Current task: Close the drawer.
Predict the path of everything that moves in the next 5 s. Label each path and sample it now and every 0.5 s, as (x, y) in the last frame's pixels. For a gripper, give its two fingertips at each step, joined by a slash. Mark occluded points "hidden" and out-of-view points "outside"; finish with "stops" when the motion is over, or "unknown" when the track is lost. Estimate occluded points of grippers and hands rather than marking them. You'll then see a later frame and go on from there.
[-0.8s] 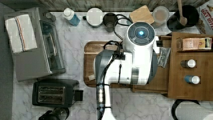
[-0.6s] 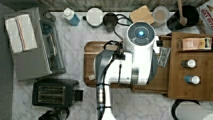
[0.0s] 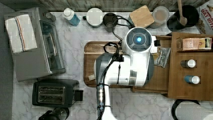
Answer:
wooden drawer with black handle: (152, 63) (152, 63) (152, 63) (152, 63) (152, 63) (152, 63) (152, 63) (157, 64) (161, 64) (168, 64) (178, 65)
bag of potato chips: (154, 55) (154, 55) (154, 55) (154, 55) (154, 55) (154, 55) (154, 55) (158, 56) (162, 56) (169, 56) (175, 56)
gripper: (130, 53)/(128, 50) (121, 58)/(119, 56) (115, 54)/(112, 54) (114, 55)/(111, 55) (113, 63)/(111, 63) (114, 62)/(111, 62) (118, 64)/(115, 65) (126, 66)/(123, 66) (130, 63)/(127, 63) (138, 64)/(135, 64) (148, 65)/(146, 65)

